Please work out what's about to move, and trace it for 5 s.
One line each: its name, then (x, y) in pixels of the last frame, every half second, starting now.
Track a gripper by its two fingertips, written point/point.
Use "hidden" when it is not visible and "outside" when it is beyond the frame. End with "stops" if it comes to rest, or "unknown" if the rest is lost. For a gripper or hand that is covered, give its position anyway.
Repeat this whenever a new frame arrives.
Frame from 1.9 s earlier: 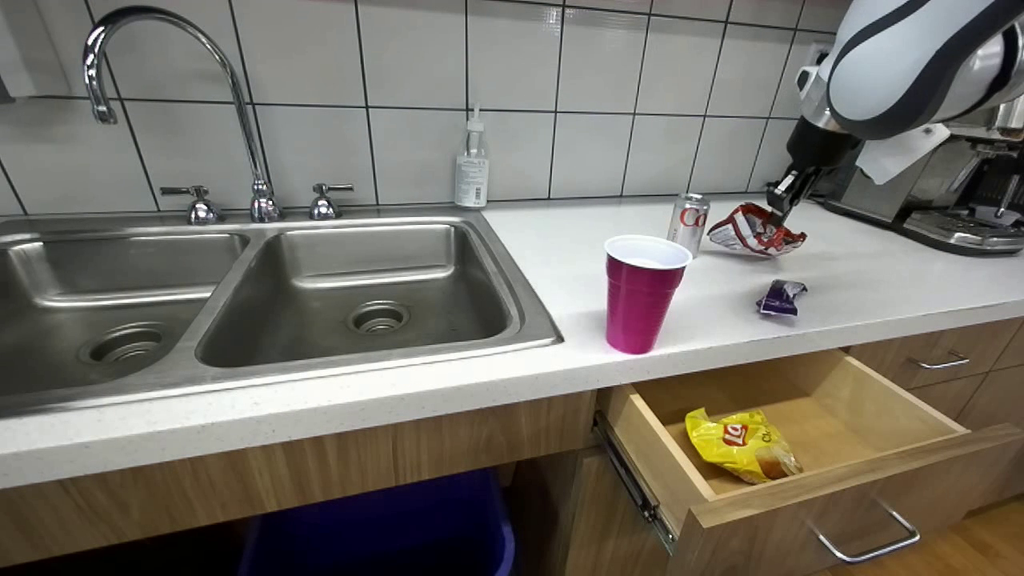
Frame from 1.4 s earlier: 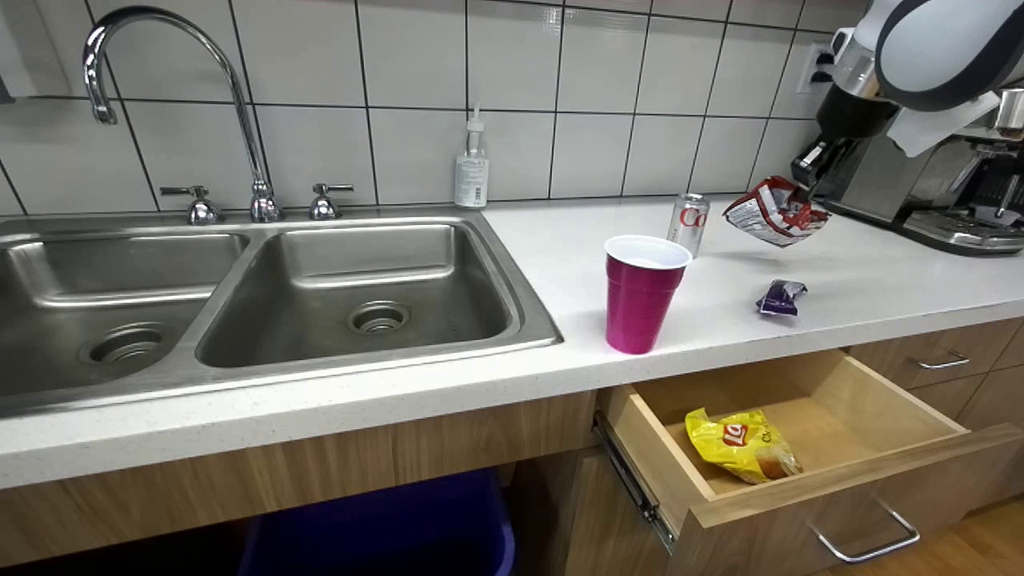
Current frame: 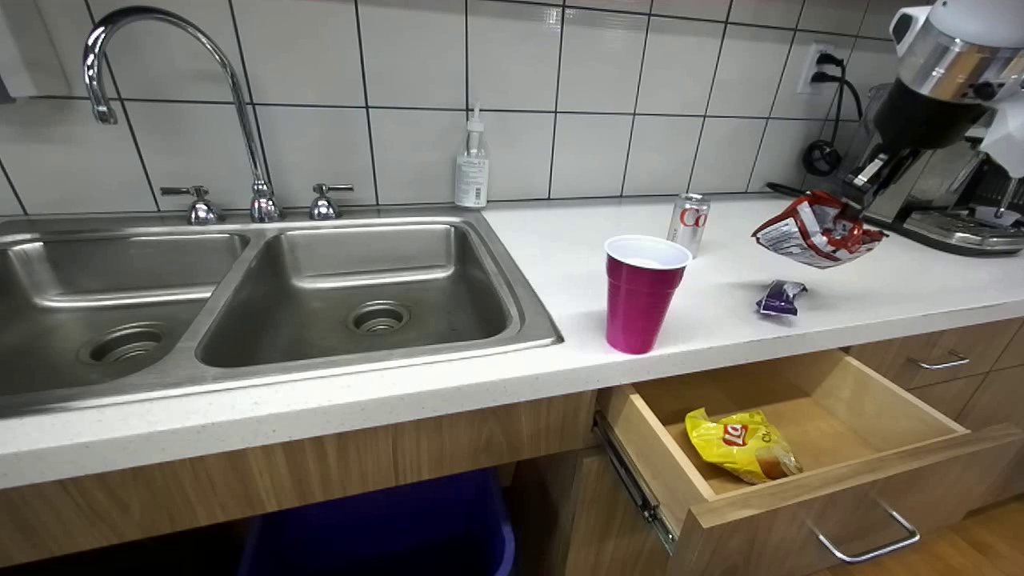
red chip bag: (818, 230) (837, 248) (855, 265) (863, 284) (870, 303) (879, 327) (888, 358) (891, 384) (886, 390) (870, 391) (838, 419)
gripper: (850, 215)/(849, 215) (875, 227)/(874, 227) (893, 249)/(893, 249) (888, 269)/(887, 269) (896, 284)/(895, 285) (915, 306)/(915, 307) (922, 338)/(922, 338) (922, 367)/(922, 367) (913, 369)/(913, 370) (892, 370)/(892, 371) (878, 366)/(868, 378)

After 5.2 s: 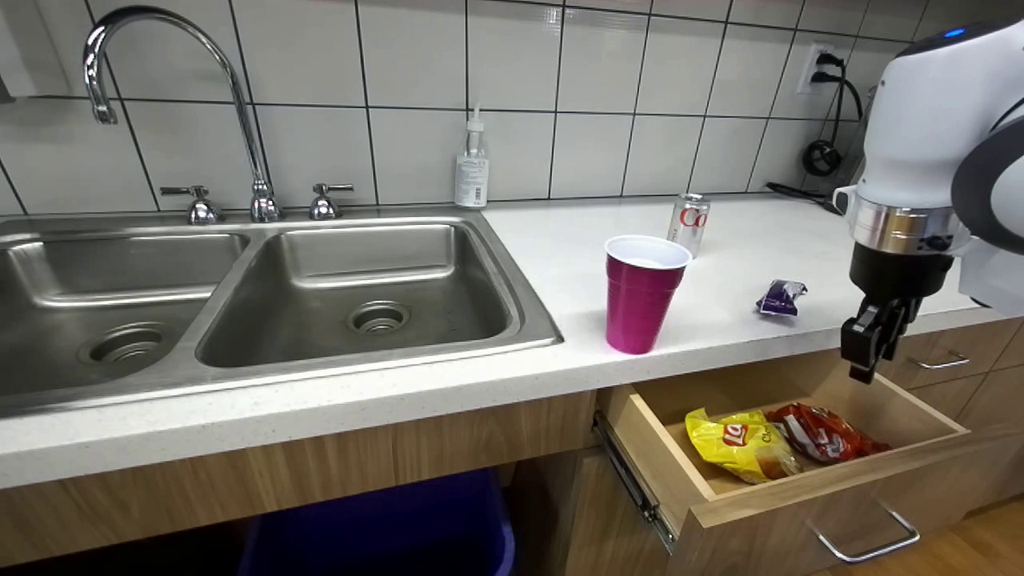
gripper: (879, 357)/(862, 379) (886, 343)/(852, 380) (870, 367)/(828, 392) (882, 364)/(837, 381) (926, 377)/(881, 393) (928, 378)/(883, 394) (929, 378)/(883, 394) (928, 380)/(883, 396) (942, 401)/(891, 413) (977, 426)/(922, 440) (1004, 454)/(949, 470)

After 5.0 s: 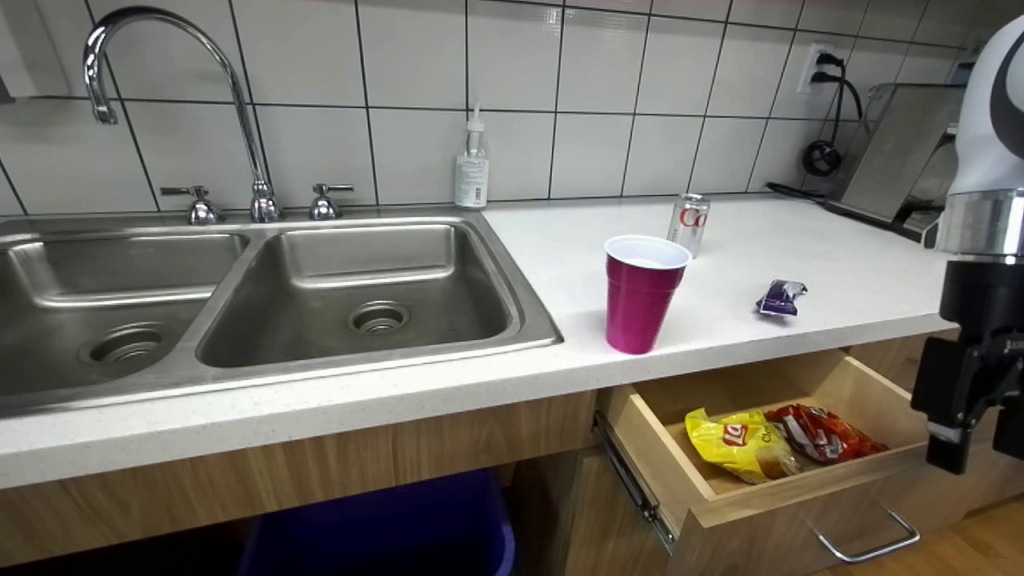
red chip bag: (822, 435) (822, 435) (822, 435) (822, 435) (820, 433) (810, 427) (799, 417) (788, 407) (774, 397) (760, 384) (744, 371)
yellow chip bag: (741, 445) (741, 445) (741, 445) (741, 445) (738, 442) (731, 435) (721, 425) (711, 415) (701, 403) (688, 390) (674, 376)
wooden drawer with metal handle: (792, 459) (792, 459) (792, 459) (792, 459) (789, 457) (780, 449) (771, 441) (761, 433) (750, 424) (737, 413) (723, 401)
gripper: (1004, 454)/(949, 470) (1010, 474)/(958, 494) (1000, 488)/(957, 517) (972, 479)/(939, 517) (949, 470)/(916, 507) (933, 460)/(897, 495) (914, 446)/(871, 476) (897, 434)/(848, 458) (879, 422)/(828, 442) (855, 405)/(805, 423) (827, 385)/(779, 402)

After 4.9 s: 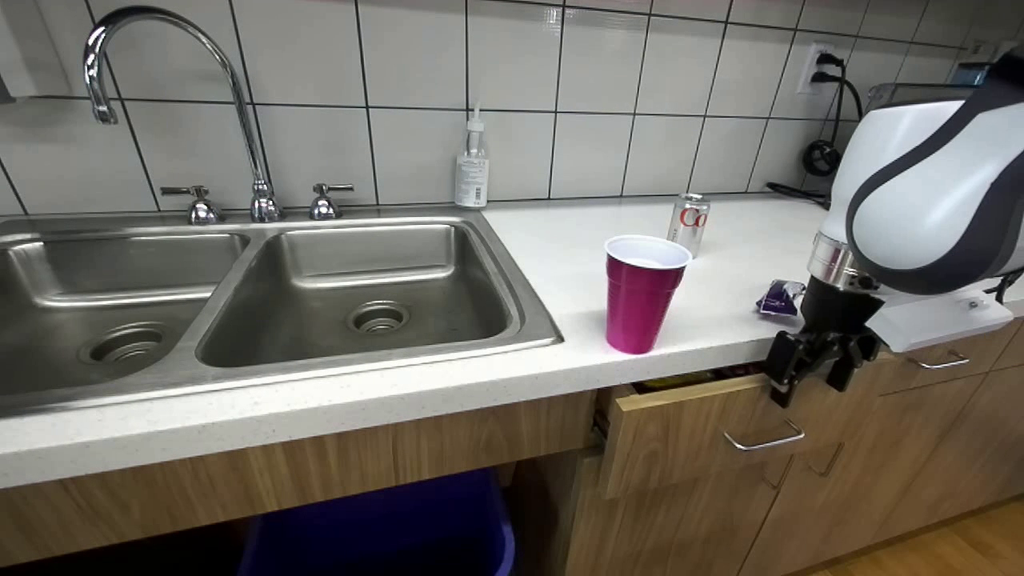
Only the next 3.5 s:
gripper: (830, 387)/(782, 404) (815, 378)/(767, 394) (816, 380)/(769, 396) (815, 372)/(766, 386) (839, 373)/(786, 384) (879, 371)/(821, 382) (906, 343)/(848, 354) (920, 305)/(862, 315)

